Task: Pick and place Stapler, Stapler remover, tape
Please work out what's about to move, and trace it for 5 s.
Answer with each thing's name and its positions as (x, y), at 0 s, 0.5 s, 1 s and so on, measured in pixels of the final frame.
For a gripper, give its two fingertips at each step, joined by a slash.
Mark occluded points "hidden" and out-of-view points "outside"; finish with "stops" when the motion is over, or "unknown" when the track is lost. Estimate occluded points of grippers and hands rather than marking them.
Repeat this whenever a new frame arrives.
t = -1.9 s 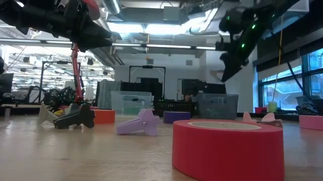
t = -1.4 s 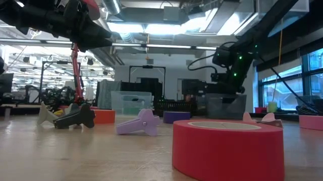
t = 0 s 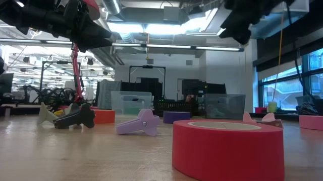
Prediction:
orange tape roll: (102, 116) (102, 116) (102, 116) (102, 116) (103, 113) (126, 88) (140, 81) (140, 95) (139, 108) stops
robot's left gripper: (112, 44)/(112, 37) (109, 52)/(107, 45) (103, 93)/(103, 88) (101, 114)/(101, 111) (102, 116)/(102, 115) (136, 80)/(136, 80) (138, 73)/(138, 73) (141, 97)/(142, 97) (139, 104)/(140, 105) (136, 77)/(138, 77) (92, 82)/(86, 74)
robot's right gripper: (222, 29)/(220, 38) (225, 58)/(224, 66) (217, 42)/(216, 51) (217, 42)/(216, 51) (217, 42)/(216, 51) (217, 42)/(216, 51) (218, 44)/(217, 52) (220, 48)/(218, 56) (220, 50)/(219, 58) stops

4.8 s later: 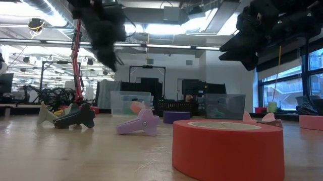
pink staple remover: (262, 122) (262, 122) (262, 122) (262, 122) (262, 122) (250, 112) (231, 97) (212, 81) (212, 86) (217, 95) (222, 105)
robot's left gripper: (113, 72)/(113, 65) (86, 88)/(74, 83) (98, 84)/(88, 80) (105, 83)/(98, 81) (116, 80)/(113, 82) (116, 81)/(114, 83) (116, 81)/(114, 83) (115, 69)/(113, 68) (112, 38)/(111, 34) (109, 33)/(109, 29) (108, 34)/(108, 30)
robot's right gripper: (220, 51)/(219, 59) (218, 51)/(218, 58) (218, 52)/(218, 59) (250, 70)/(249, 82) (263, 86)/(264, 102) (262, 121)/(264, 133) (240, 121)/(240, 121) (209, 88)/(209, 88) (232, 68)/(232, 68) (227, 76)/(227, 76) (223, 100)/(223, 100)

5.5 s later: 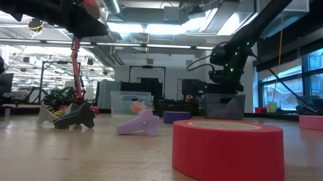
robot's left gripper: (108, 34)/(108, 30) (108, 34)/(108, 31) (108, 35)/(108, 31) (108, 35)/(108, 31) (108, 36)/(108, 33) (107, 38)/(107, 36) (107, 39)/(107, 36) (107, 41)/(107, 38) (108, 40)/(108, 37) (109, 38)/(109, 34) (110, 41)/(110, 37)
robot's right gripper: (221, 106)/(222, 106) (233, 65)/(233, 70) (305, 64)/(308, 74) outside outside outside outside outside outside (250, 104)/(253, 106) (191, 86)/(193, 87)

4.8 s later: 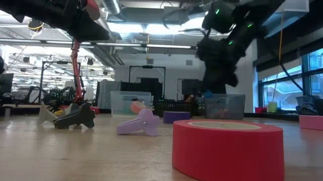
grey translucent bin: (225, 107) (225, 107) (225, 107) (218, 106) stops
robot's left gripper: (109, 39)/(110, 35) (110, 46)/(112, 43) (111, 49)/(112, 46) (111, 49)/(112, 46) (111, 49)/(112, 47) (120, 63)/(119, 63) (164, 67)/(161, 69) (169, 89)/(164, 93) (173, 109)/(168, 114) (174, 117)/(169, 121) (172, 124)/(169, 126)
robot's right gripper: (200, 93)/(202, 95) (182, 82)/(183, 84) (179, 105)/(180, 106) (182, 111)/(184, 112) (176, 82)/(182, 85) (211, 67)/(218, 70) (220, 64)/(227, 69) (220, 63)/(227, 69) (218, 62)/(224, 67) stops

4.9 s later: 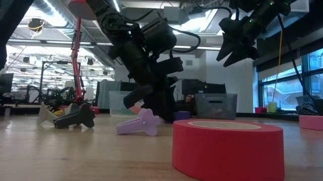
dark purple tape roll: (176, 117) (164, 104) (152, 87) (136, 84) (130, 87) (127, 103) (127, 105) stops
robot's left gripper: (172, 123)/(168, 127) (166, 119)/(165, 120) (153, 84)/(152, 84) (136, 84)/(135, 85) (132, 91)/(132, 91) (128, 107)/(127, 107) (126, 106)/(123, 109) (138, 71)/(137, 72) (107, 65)/(107, 56) (77, 97)/(63, 92) (79, 111)/(62, 108)
robot's right gripper: (217, 61)/(224, 67) (217, 61)/(224, 67) (218, 62)/(224, 67) (218, 61)/(224, 67) (216, 60)/(222, 65) (214, 58)/(221, 64) (214, 58)/(221, 64) (215, 59)/(221, 65) (215, 59)/(221, 65) (210, 54)/(216, 60) (210, 54)/(216, 60)

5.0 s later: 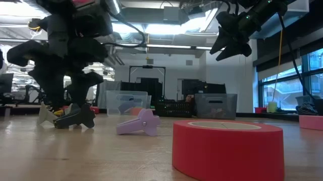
light grey staple remover: (53, 115) (53, 115) (61, 111) (111, 83) (141, 34) (172, 34) (188, 39) (188, 40) (188, 43) (192, 60) (215, 83)
black staple remover: (76, 118) (77, 118) (83, 118) (90, 119) stops
robot's left gripper: (79, 111)/(62, 108) (80, 108)/(67, 105) (57, 118)/(56, 118) (111, 79)/(111, 79) (140, 33)/(140, 33) (169, 34)/(169, 34) (185, 37)/(185, 37) (184, 39)/(184, 39) (183, 47)/(183, 46) (154, 57)/(159, 57) (152, 53)/(155, 48)
robot's right gripper: (210, 54)/(216, 60) (210, 54)/(216, 60) (210, 54)/(216, 60) (210, 54)/(216, 60) (200, 32)/(202, 43) (186, 34)/(187, 46) (183, 37)/(183, 48) (184, 42)/(184, 44) (185, 44)/(185, 46) (193, 61)/(194, 63) (214, 83)/(215, 84)

